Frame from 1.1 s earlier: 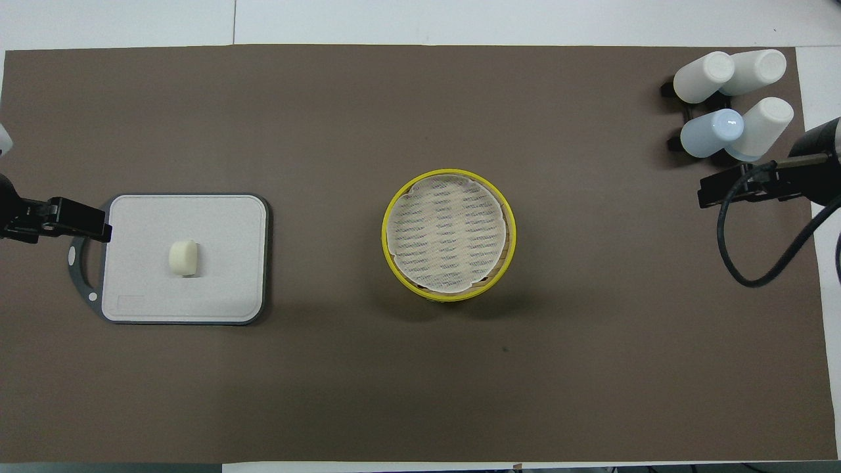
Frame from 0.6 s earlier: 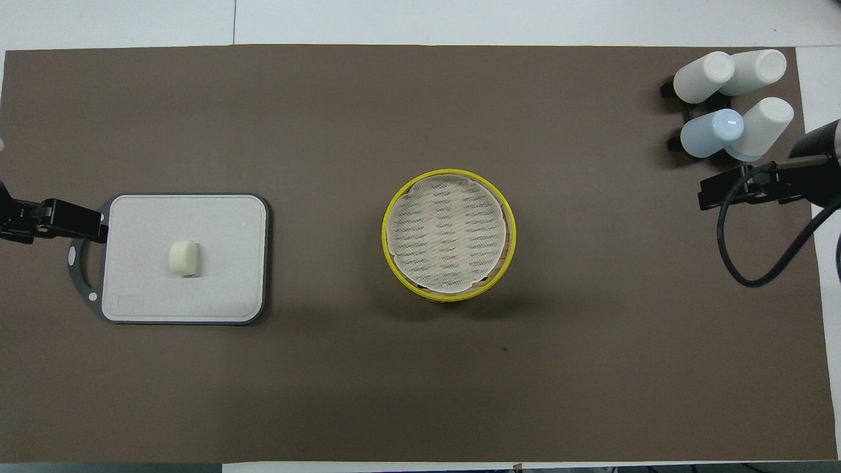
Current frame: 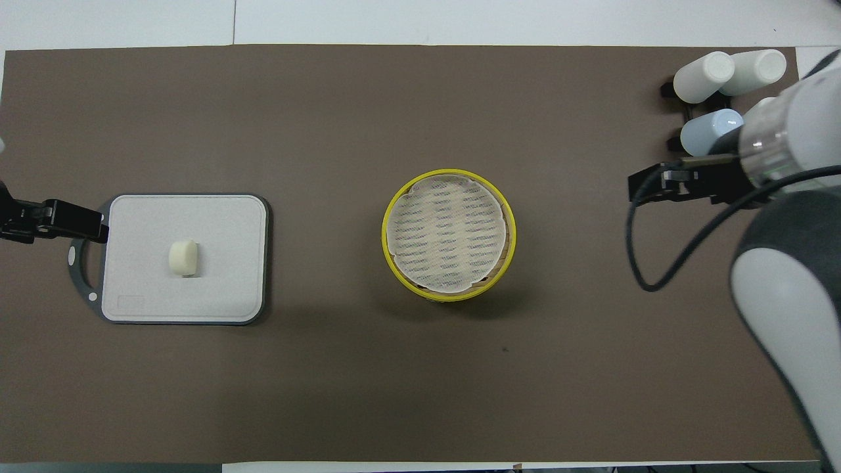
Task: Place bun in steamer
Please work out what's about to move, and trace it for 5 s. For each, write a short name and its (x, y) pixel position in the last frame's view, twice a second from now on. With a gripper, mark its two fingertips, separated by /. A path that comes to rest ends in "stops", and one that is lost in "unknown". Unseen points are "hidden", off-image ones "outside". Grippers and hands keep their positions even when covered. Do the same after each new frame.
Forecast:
pale white bun: (184, 258) (184, 258) (184, 258) (184, 258) (184, 258) (184, 258) (184, 257) (196, 253) (288, 229) hidden hidden
yellow-rimmed steamer lid: (449, 235) (449, 235) (449, 235) (449, 235) (449, 235) (451, 236) (479, 227) (567, 190) (673, 162) (726, 153) (740, 148)
robot's left gripper: (100, 234)/(31, 235) (122, 244)/(58, 243) (154, 256)/(97, 255) (175, 259)/(122, 258) (204, 257)/(158, 255) (205, 256)/(160, 252) (192, 255)/(173, 253) (195, 251)/(179, 250) (328, 219)/(313, 225) (447, 253)/(434, 258) (457, 255)/(437, 261)
robot's right gripper: (703, 195)/(630, 196) (485, 192)/(424, 190) (401, 235)/(345, 235) (406, 244)/(354, 245) (397, 240)/(376, 241) (396, 241)/(376, 242) (390, 245)/(386, 245) (488, 188)/(482, 187) (629, 167)/(623, 167) (669, 150)/(663, 150) (682, 151)/(676, 151)

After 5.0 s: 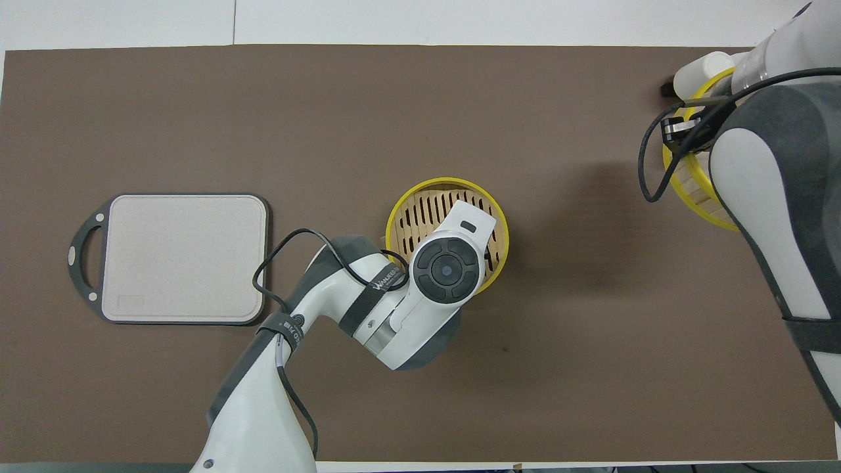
yellow-rimmed steamer lid: (741, 148) (719, 148) hidden (480, 219) (464, 231) (450, 235) stops
robot's left gripper: (456, 255)/(439, 260) (445, 241)/(398, 258) (270, 206)/(212, 234) (179, 196)/(120, 219) (144, 204)/(83, 221) (128, 207)/(66, 223) (111, 231)/(43, 241) (102, 243)/(31, 249) (94, 239)/(21, 244) (88, 234)/(14, 240) (90, 233)/(15, 239)
robot's right gripper: (682, 151)/(677, 151) (659, 154)/(654, 155) (527, 187)/(521, 189) (413, 236)/(408, 238) (397, 250)/(392, 251) (387, 250)/(382, 251) (388, 250)/(379, 252) (418, 219)/(365, 229) (598, 164)/(532, 159) (776, 208)/(699, 207) (799, 210)/(720, 208)

